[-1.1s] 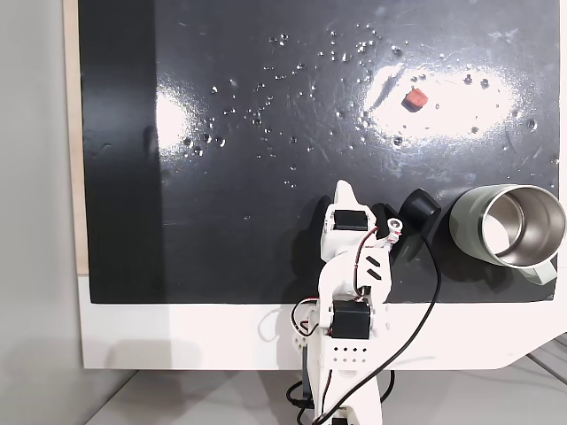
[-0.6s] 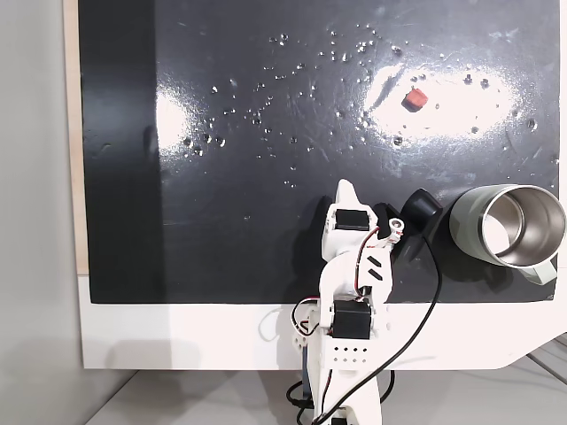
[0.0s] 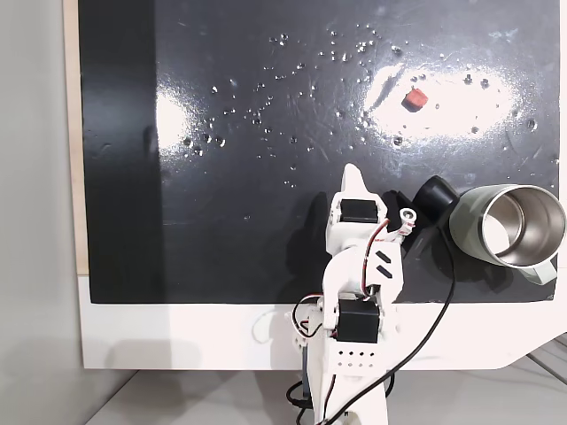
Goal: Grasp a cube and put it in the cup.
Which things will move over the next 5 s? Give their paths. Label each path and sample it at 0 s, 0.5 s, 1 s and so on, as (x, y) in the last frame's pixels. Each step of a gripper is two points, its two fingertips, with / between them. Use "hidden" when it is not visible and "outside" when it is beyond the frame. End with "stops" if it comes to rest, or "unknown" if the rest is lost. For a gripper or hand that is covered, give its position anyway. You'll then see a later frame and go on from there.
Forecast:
gripper: (355, 168)/(355, 168) (375, 109)/(375, 109) (398, 92)/(398, 92) (413, 92)/(413, 92) (425, 100)/(425, 100) (425, 99)/(425, 99) (418, 103)/(425, 98) (421, 107)/(449, 90) (416, 110)/(443, 93) (413, 110)/(438, 95) (410, 110)/(434, 94)

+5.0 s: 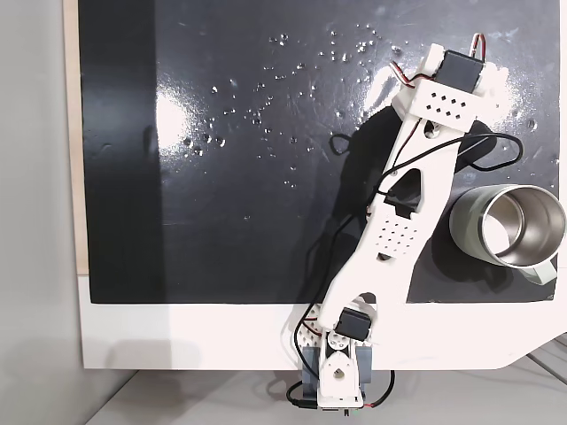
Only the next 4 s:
small red cube: hidden hidden hidden hidden (449, 58) (518, 91) (555, 174) (545, 238) (533, 237)
gripper: (410, 110)/(434, 94) (406, 111)/(422, 101) (407, 110)/(415, 105) (420, 86)/(429, 80) (446, 67)/(457, 60) (516, 99)/(528, 93) (555, 177)/(565, 171) (541, 243)/(551, 239) (535, 249)/(555, 240)

